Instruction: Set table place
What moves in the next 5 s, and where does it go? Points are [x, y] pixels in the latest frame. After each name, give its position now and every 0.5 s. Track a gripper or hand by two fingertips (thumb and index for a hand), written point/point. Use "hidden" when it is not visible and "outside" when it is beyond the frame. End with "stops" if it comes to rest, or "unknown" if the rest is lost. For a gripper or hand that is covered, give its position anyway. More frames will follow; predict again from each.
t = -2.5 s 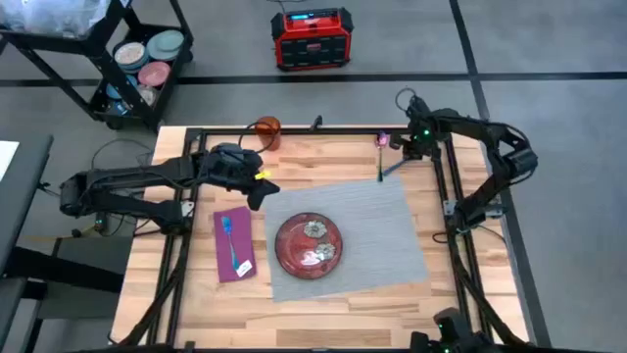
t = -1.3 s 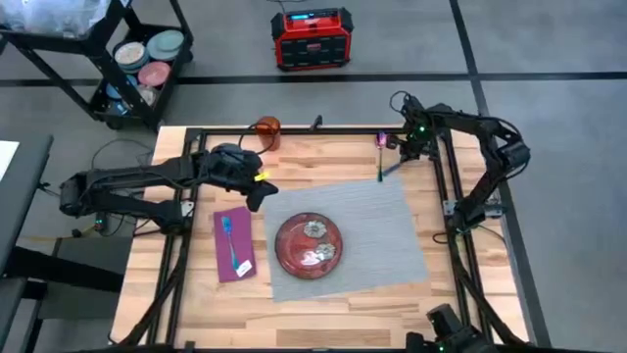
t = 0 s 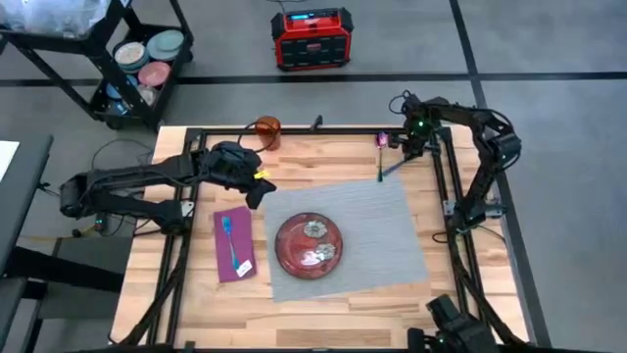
iridescent blue knife: [408, 159] [401, 165] [394, 173] [384, 188] [379, 209] [382, 232] stops
right gripper: [405, 159]/[408, 162] [398, 165]/[401, 168] [391, 174]/[394, 176] [381, 189]/[385, 191] [376, 211]/[380, 213] [379, 233]/[383, 235] [377, 227]/[382, 229] [381, 211]/[386, 213] stops

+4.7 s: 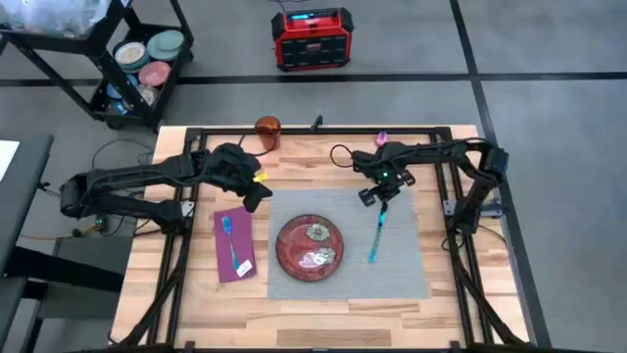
iridescent pink spoon: [378, 156] [378, 156] [378, 156] [378, 156] [378, 156] [378, 156] [379, 156] [382, 158] [385, 161] [388, 173] [392, 202]
right gripper: [382, 204]/[387, 206] [381, 209]/[385, 211] [377, 214]/[381, 216] [374, 216]/[379, 217] [367, 180]/[384, 175] [377, 156]/[394, 156] [376, 163]/[389, 165] [379, 163]/[389, 164] [383, 163]/[389, 163] [386, 174]/[390, 174] [390, 203]/[394, 203]

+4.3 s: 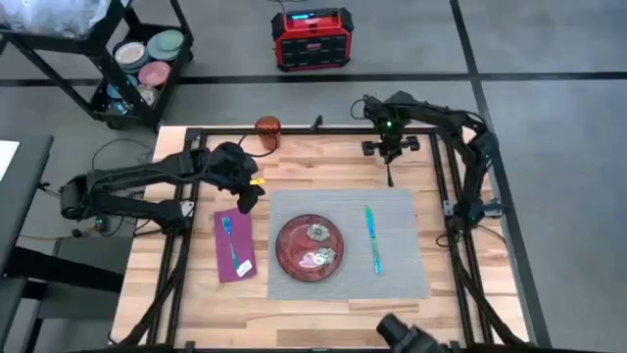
iridescent pink spoon: [387, 162] [390, 191] [394, 220] [397, 230] [396, 236] [396, 239] [391, 236] [386, 233] stops
left gripper: [265, 192]/[265, 181] [265, 193]/[265, 181] [265, 193]/[265, 181] [265, 193]/[265, 181] [265, 193]/[265, 181] [265, 193]/[265, 180] [265, 193]/[265, 180] [267, 193]/[269, 181] [272, 168]/[279, 154] [270, 147]/[284, 132] [262, 141]/[281, 132]
right gripper: [385, 163]/[389, 163] [388, 192]/[392, 192] [392, 221]/[396, 221] [395, 230]/[399, 230] [394, 237]/[398, 237] [394, 241]/[398, 241] [388, 235]/[394, 235] [381, 214]/[394, 215] [380, 190]/[395, 191] [381, 180]/[396, 181] [384, 181]/[398, 180]
hand on the left: outside outside outside outside outside outside outside outside outside [221, 349]/[210, 337] [229, 344]/[221, 331]

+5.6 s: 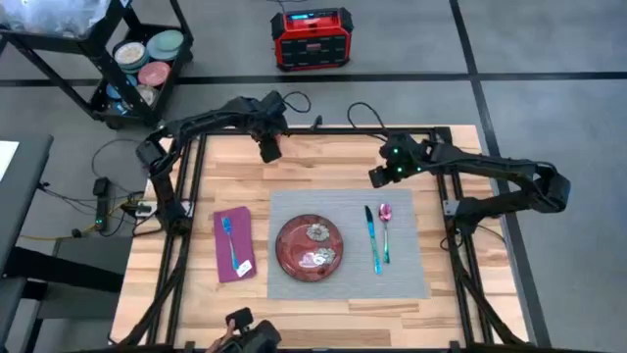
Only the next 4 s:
orange cup: hidden [305, 143] [328, 153] [344, 162] stops
left gripper: [259, 137]/[280, 133] [285, 144]/[305, 142] [318, 156]/[339, 156] [333, 165]/[355, 167] [333, 167]/[355, 171] [333, 166]/[356, 172] [325, 167]/[346, 170] [306, 169]/[321, 167] [286, 171]/[296, 163]
right gripper: [385, 181]/[399, 179] [399, 195]/[411, 191] [415, 205]/[424, 200] [420, 211]/[429, 206] [418, 212]/[427, 207] [417, 212]/[426, 207] [416, 212]/[424, 207] [414, 209]/[420, 205] [413, 206]/[416, 202]

